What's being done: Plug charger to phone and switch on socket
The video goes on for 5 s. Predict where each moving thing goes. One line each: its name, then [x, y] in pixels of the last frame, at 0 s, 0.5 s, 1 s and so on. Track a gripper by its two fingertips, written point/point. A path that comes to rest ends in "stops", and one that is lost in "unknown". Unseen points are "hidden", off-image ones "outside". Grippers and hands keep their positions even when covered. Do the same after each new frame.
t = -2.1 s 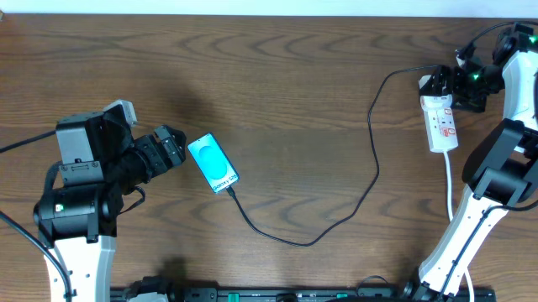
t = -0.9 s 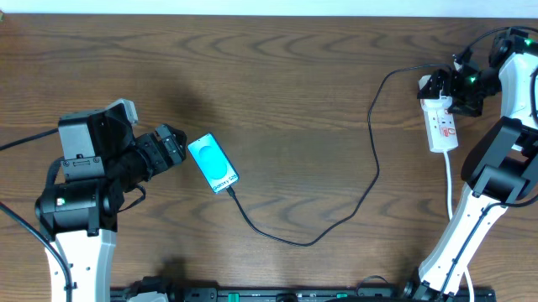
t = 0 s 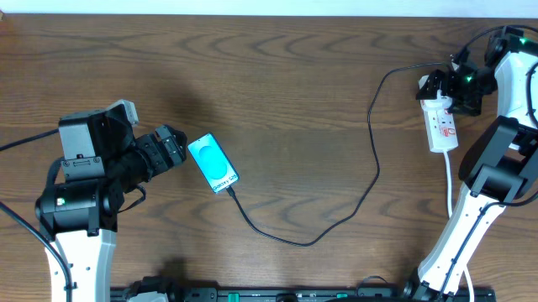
robot's right gripper: [417, 97]/[447, 110] [416, 97]/[446, 109] [417, 97]/[447, 111] [405, 100]/[434, 116] [410, 98]/[439, 114] [419, 93]/[448, 110] stops

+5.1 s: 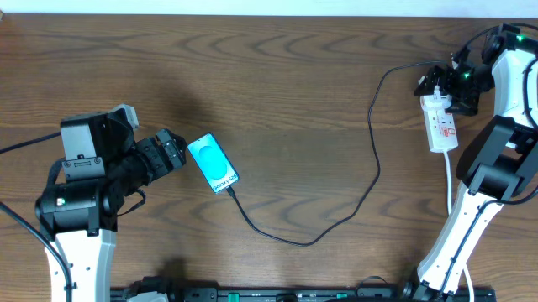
robot's left gripper: [147, 159]/[184, 141] [147, 158]/[184, 141] [147, 157]/[183, 140] [147, 157]/[183, 140] [147, 157]/[183, 140] [147, 157]/[183, 140] [130, 173]/[172, 158] [126, 169]/[167, 161] [134, 176]/[173, 168] stops
robot's right gripper: [415, 95]/[444, 111] [437, 84]/[471, 103] [487, 73]/outside [502, 72]/outside stops

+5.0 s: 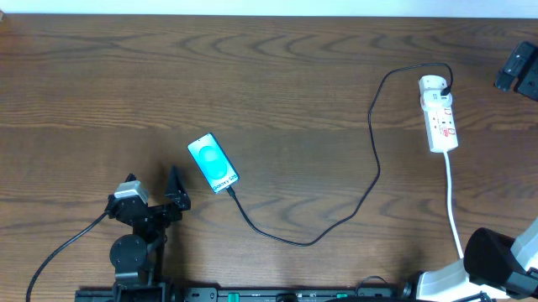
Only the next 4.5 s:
robot's right gripper: [502, 72]/outside [491, 43]/outside [413, 58]/[468, 59] [396, 143]/[447, 139] [385, 171]/[431, 172] stops

